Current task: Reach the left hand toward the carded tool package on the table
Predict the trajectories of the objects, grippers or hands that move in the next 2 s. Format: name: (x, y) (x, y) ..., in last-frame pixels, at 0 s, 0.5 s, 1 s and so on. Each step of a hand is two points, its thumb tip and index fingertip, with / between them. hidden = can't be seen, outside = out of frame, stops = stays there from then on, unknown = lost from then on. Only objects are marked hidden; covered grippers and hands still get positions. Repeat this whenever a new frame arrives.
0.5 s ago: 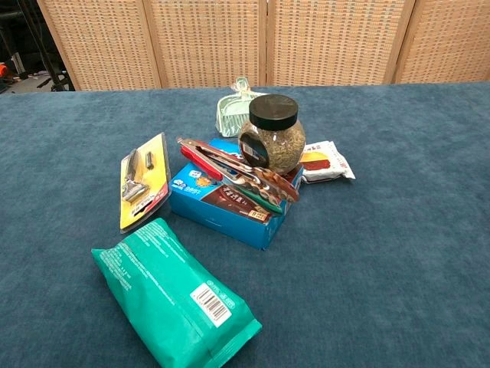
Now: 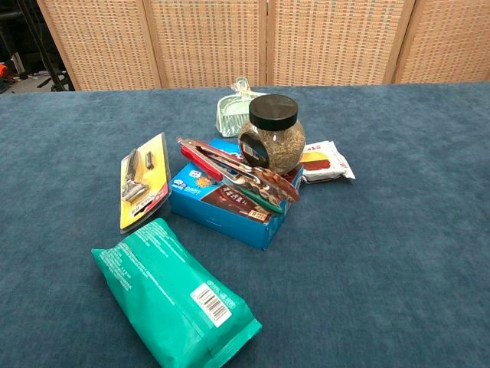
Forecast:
left robot hand: outside outside (0, 115)/(22, 60) (65, 154)/(114, 100) (116, 179)/(172, 137)

